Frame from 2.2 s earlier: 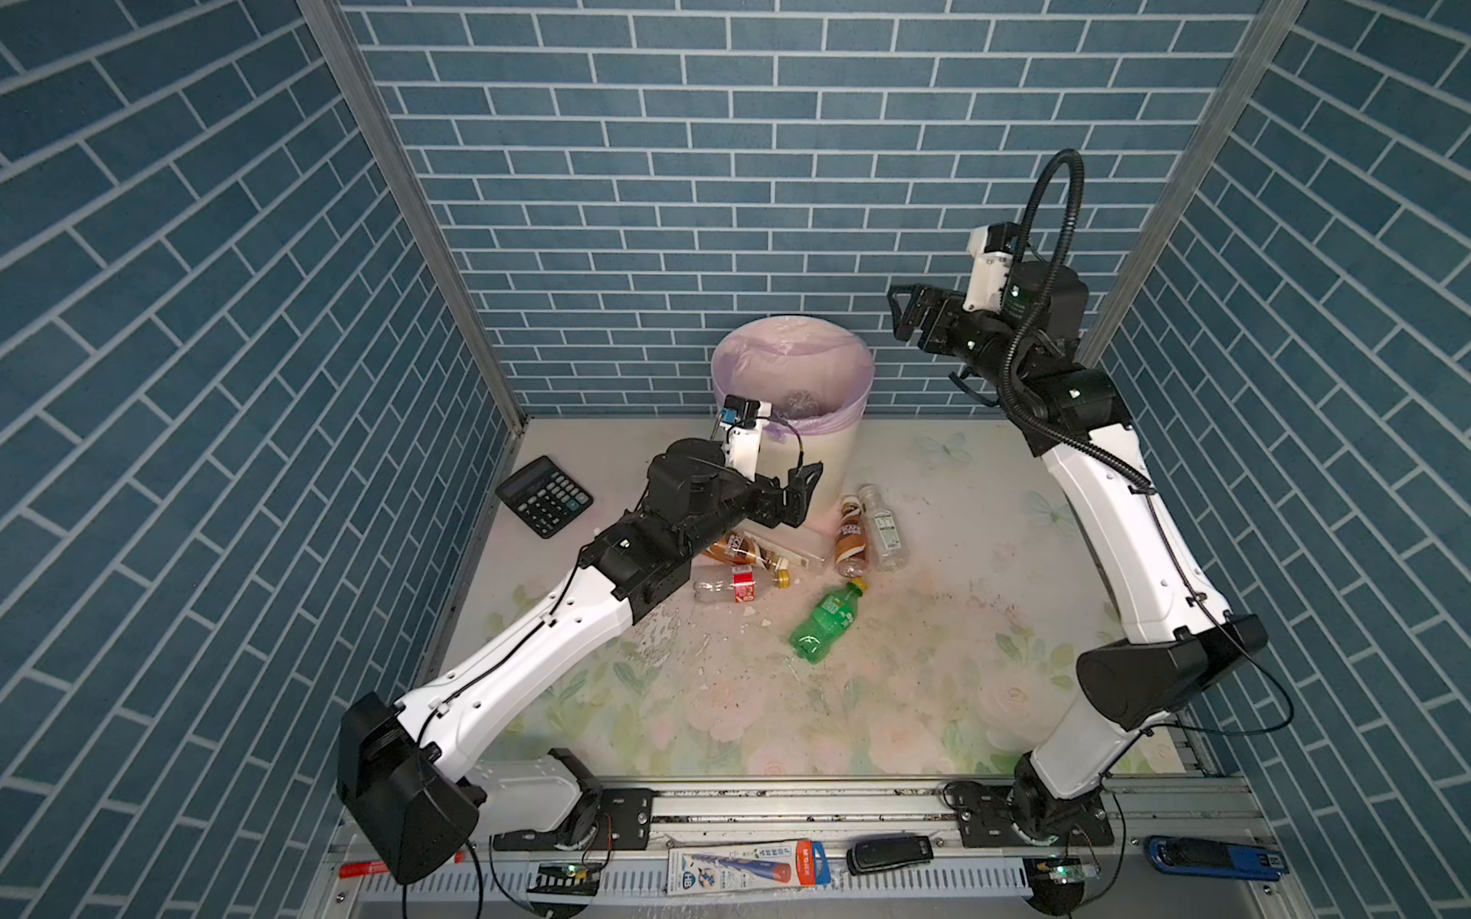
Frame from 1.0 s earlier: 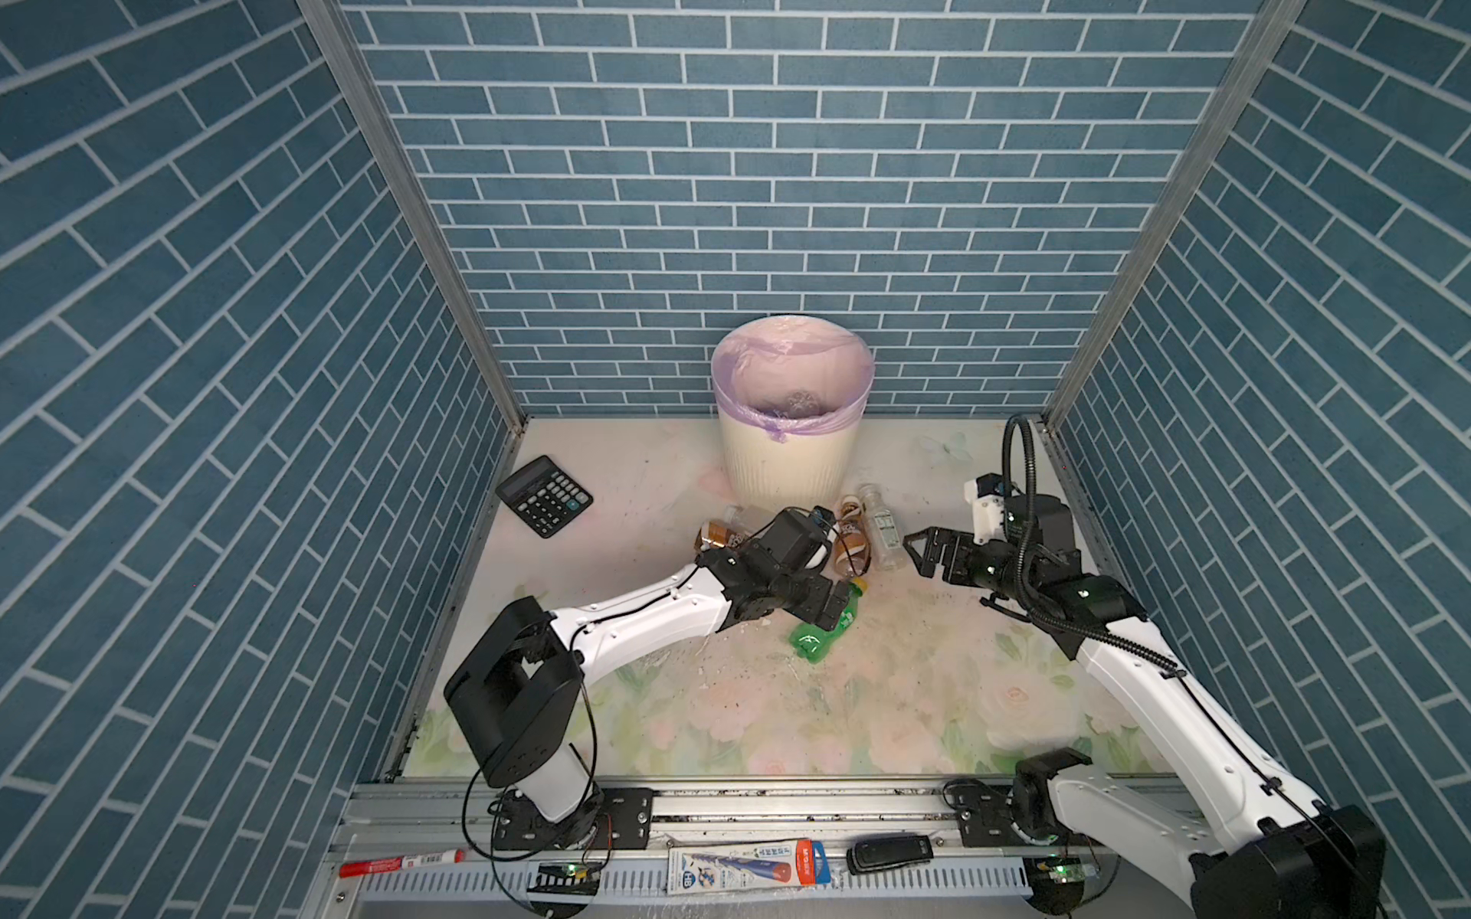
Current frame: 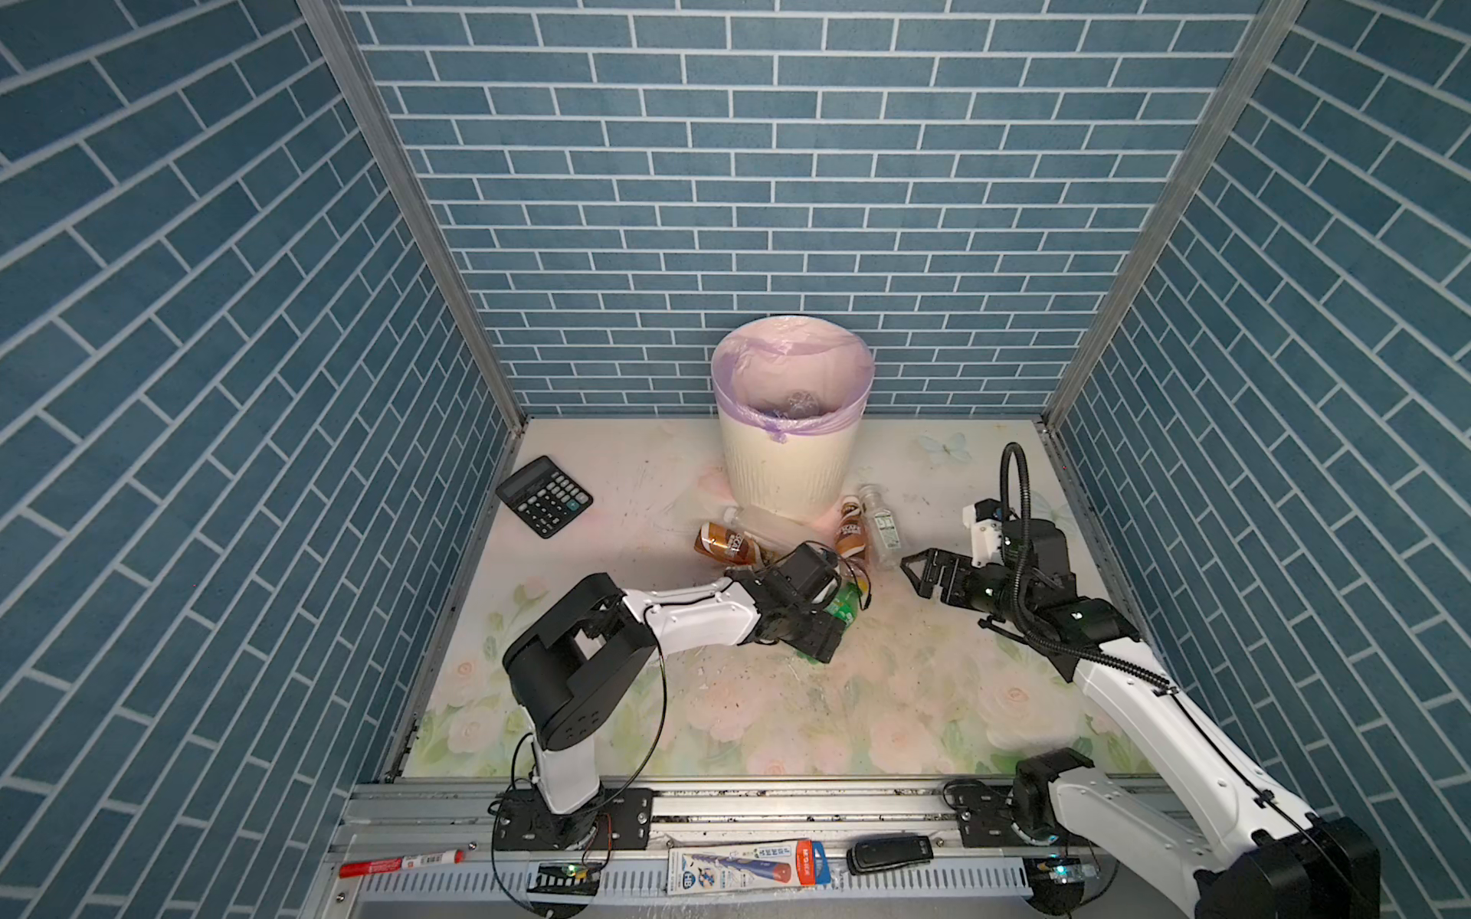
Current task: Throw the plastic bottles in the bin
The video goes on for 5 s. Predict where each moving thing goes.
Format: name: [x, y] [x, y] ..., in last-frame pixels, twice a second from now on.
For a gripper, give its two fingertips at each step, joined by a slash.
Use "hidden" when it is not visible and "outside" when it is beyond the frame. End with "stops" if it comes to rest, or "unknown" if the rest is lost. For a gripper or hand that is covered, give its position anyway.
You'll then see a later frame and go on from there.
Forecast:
green plastic bottle: [832, 618] [834, 616] [846, 597] [872, 566] [893, 545] [900, 540] [904, 533] [909, 526] [924, 462] [946, 347] [988, 245]
robot's left gripper: [797, 621]/[838, 643] [804, 630]/[834, 650] [811, 611]/[840, 632] [842, 568]/[873, 588] [867, 560]/[897, 581] [868, 562]/[899, 582] [863, 558]/[903, 583] [855, 552]/[906, 584] [855, 484]/[911, 516] [813, 397]/[874, 420] [757, 328]/[823, 344]
robot's right gripper: [904, 562]/[950, 574] [910, 558]/[956, 574] [911, 551]/[953, 570] [902, 525]/[930, 550] [901, 501]/[915, 517] [904, 500]/[911, 509] [902, 501]/[909, 510] [912, 498]/[919, 508] [944, 421]/[951, 431] [979, 284]/[987, 294] [1041, 168]/[1051, 179]

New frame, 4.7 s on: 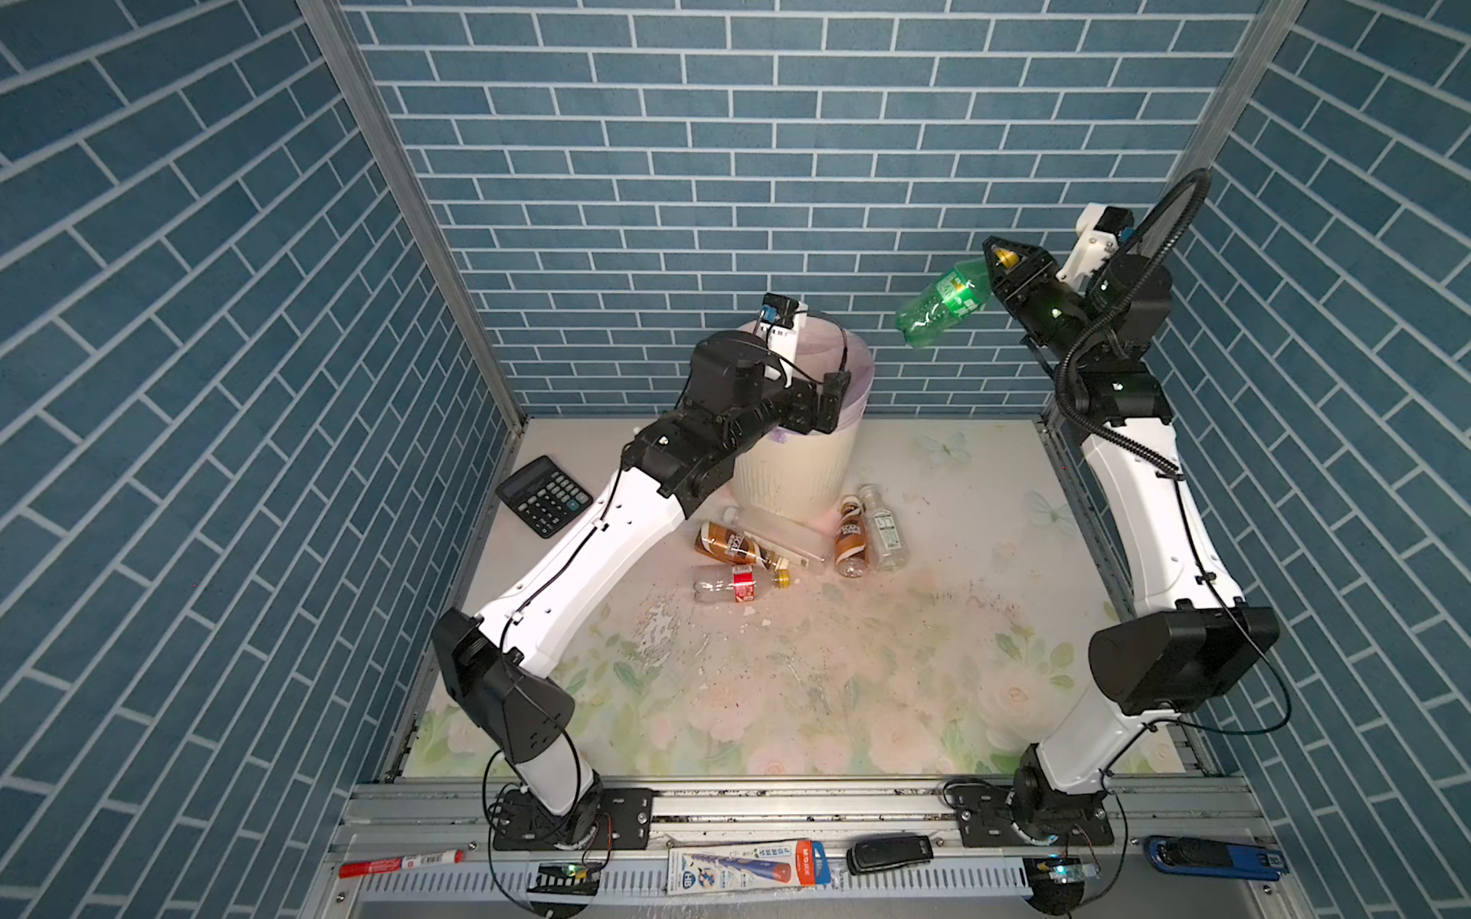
green plastic bottle: [954, 299] [1011, 209] [827, 368] [791, 407] stops
clear bottle with red label and yellow cap: [738, 584] [738, 584] [738, 584] [738, 584] [738, 584] [738, 584] [738, 584] [742, 584] [760, 588] [775, 592] [782, 595]
robot's left gripper: [784, 359]/[848, 378] [751, 330]/[816, 347] [737, 365]/[801, 381] [729, 391]/[791, 406] [718, 438]/[778, 453] [707, 534]/[762, 546] [702, 571]/[752, 580] [710, 575]/[755, 587] [723, 581]/[761, 596] [748, 595]/[782, 612] [764, 580]/[797, 602]
robot's right gripper: [988, 242]/[996, 252] [1060, 146]/[1071, 157] [813, 290]/[847, 310] [854, 237]/[894, 259] [883, 297]/[925, 318] [892, 420]/[934, 437] [889, 505]/[930, 520] [885, 504]/[925, 519] [886, 504]/[926, 518] stops

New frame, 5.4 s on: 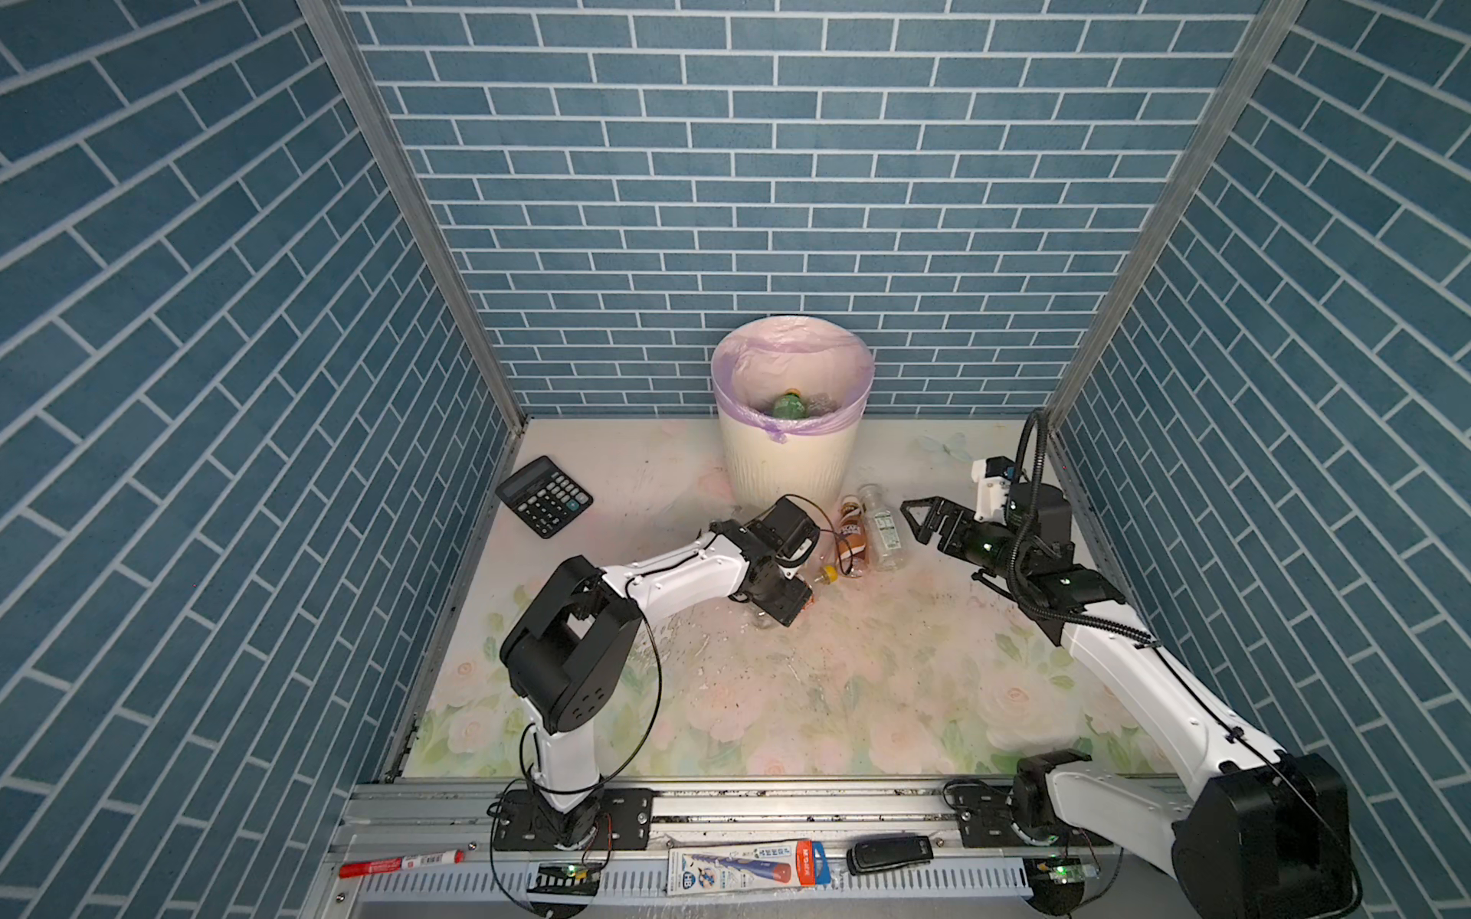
clear bottle with red label and yellow cap: [788, 597] [800, 605] [803, 603] [809, 589] [819, 568] [834, 554] [846, 553] [855, 546] [913, 423] [974, 290] [797, 390]
robot's left gripper: [766, 588]/[797, 611] [775, 613]/[803, 636] [778, 612]/[804, 633] [778, 593]/[805, 615] [791, 572]/[819, 594] [810, 560]/[839, 580] [825, 569]/[853, 589] [821, 559]/[860, 585] [786, 482]/[843, 512] [746, 437]/[808, 463] [735, 446]/[795, 468]
robot's right gripper: [905, 505]/[945, 521] [905, 506]/[945, 523] [896, 521]/[933, 536] [876, 551]/[910, 564] [867, 532]/[892, 549] [866, 514]/[881, 532] [864, 507]/[873, 520] [865, 508]/[870, 517] [940, 368]/[949, 377] [1054, 199]/[1066, 210] [824, 308]/[861, 327]

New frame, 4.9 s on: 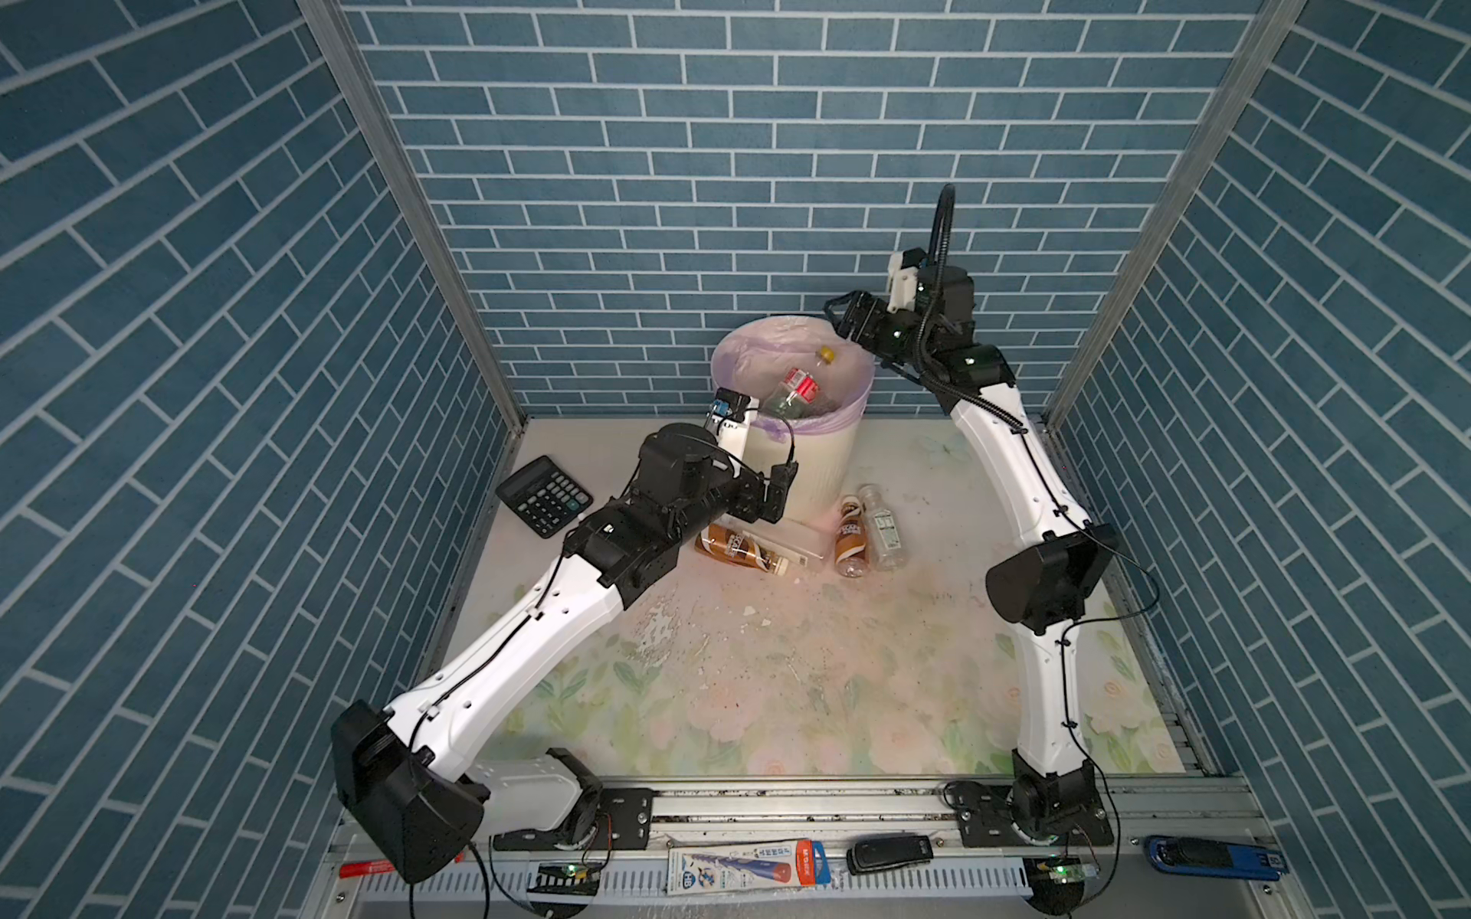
brown-labelled bottle: [742, 549] [742, 549] [742, 549] [742, 549] [742, 549] [741, 550] [740, 551] [743, 558] [750, 566] [758, 574] [763, 578]
robot's left gripper: [734, 444]/[795, 467] [731, 455]/[791, 474] [702, 485]/[761, 493] [670, 520]/[727, 514] [674, 547]/[726, 536] [681, 530]/[733, 526] [699, 528]/[749, 529] [700, 545]/[749, 543] [711, 555]/[761, 557] [714, 567]/[766, 573] [725, 586]/[777, 598]
robot's right gripper: [829, 301]/[860, 318] [876, 257]/[919, 277] [898, 337]/[941, 356] [892, 433]/[934, 450] [818, 528]/[858, 529] [801, 542]/[838, 539] [805, 547]/[843, 545] [803, 554]/[841, 555] [804, 560]/[841, 562] [807, 572]/[845, 574] [813, 582]/[852, 584]

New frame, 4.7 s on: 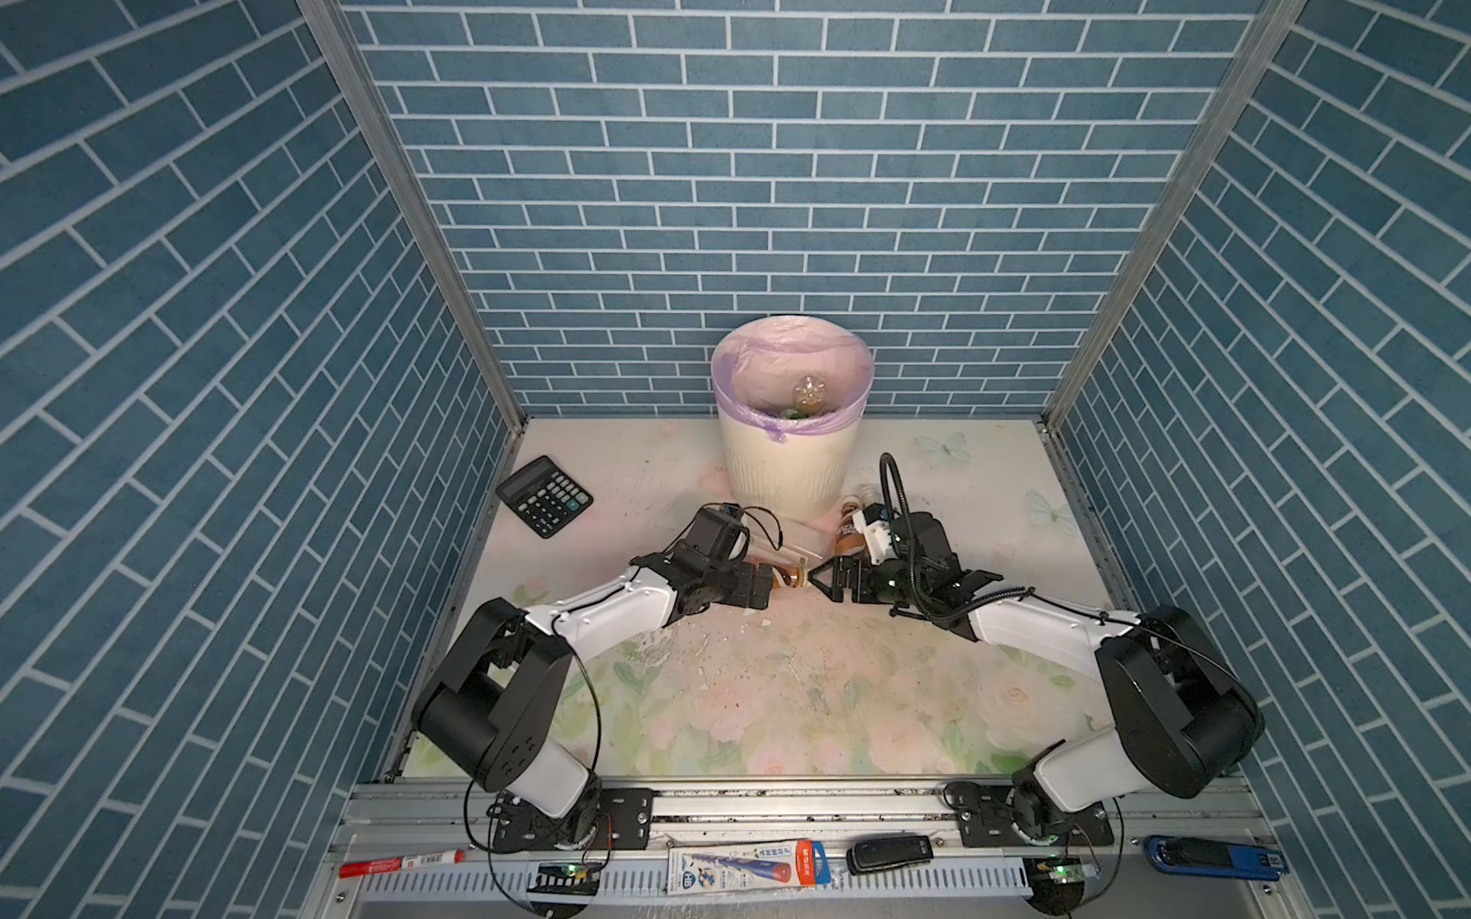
brown-labelled bottle: [761, 577] [765, 579] [769, 581] [774, 587] [781, 596] [785, 603] [792, 604] [819, 584] [860, 566] [880, 554] [906, 504]
robot's left gripper: [720, 576]/[772, 585] [712, 577]/[765, 591] [735, 552]/[785, 571] [740, 560]/[783, 586] [749, 575]/[786, 605] [756, 600]/[783, 626] [773, 611]/[795, 632] [802, 591]/[826, 609] [855, 564]/[881, 579] [867, 573]/[892, 588] [853, 557]/[897, 585]
robot's right gripper: [809, 577]/[848, 579] [814, 583]/[854, 584] [819, 587]/[858, 590] [834, 582]/[873, 587] [848, 576]/[886, 587] [850, 578]/[886, 589] [852, 580]/[888, 593] [864, 564]/[895, 582] [880, 519]/[905, 540] [876, 511]/[886, 521] [881, 492]/[889, 501]

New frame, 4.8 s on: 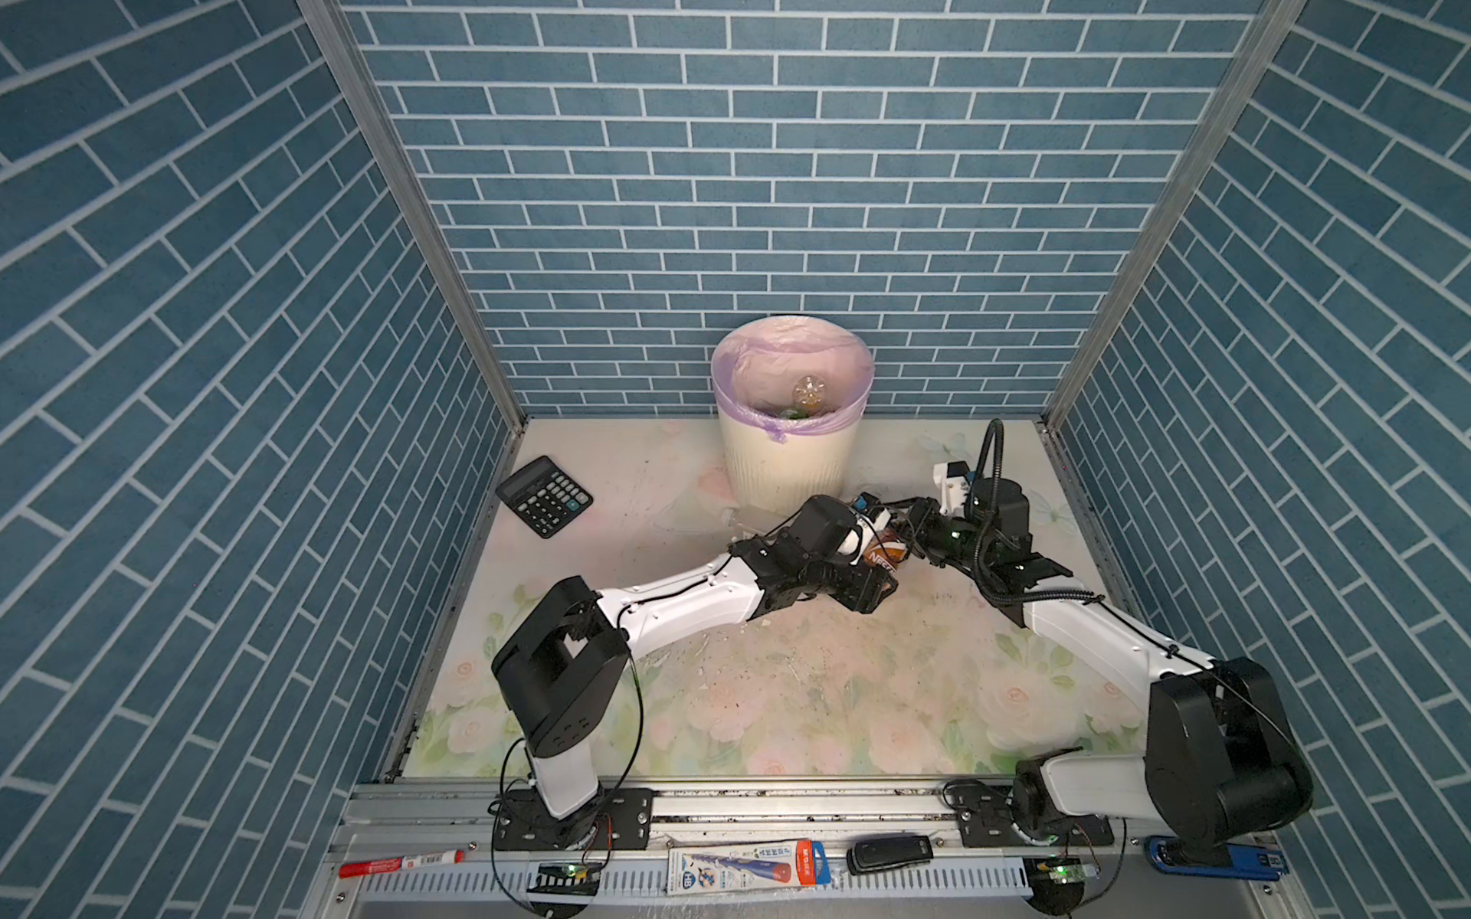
brown-labelled bottle: [883, 551] [933, 450] [990, 339] [872, 381] [793, 409] stops
clear unlabelled bottle: [779, 538] [779, 538] [779, 538] [779, 538] [779, 538] [779, 538] [779, 538] [778, 537] [772, 535] [765, 535] [746, 535]
robot's left gripper: [865, 568]/[897, 588] [825, 513]/[875, 540] [754, 447]/[811, 467] [735, 465]/[790, 480] [741, 475]/[794, 488] [726, 504]/[780, 505] [721, 550]/[770, 536] [721, 562]/[766, 541] [709, 569]/[753, 547] [705, 570]/[748, 546] [681, 567]/[723, 540]
robot's right gripper: [876, 508]/[883, 516] [906, 434]/[916, 443] [1073, 221]/[1085, 233] [827, 297]/[851, 313] [872, 239]/[908, 262] [912, 330]/[953, 353] [849, 488]/[893, 490] [799, 537]/[840, 530] [793, 542]/[834, 533] [785, 550]/[825, 539] [747, 582]/[785, 563]

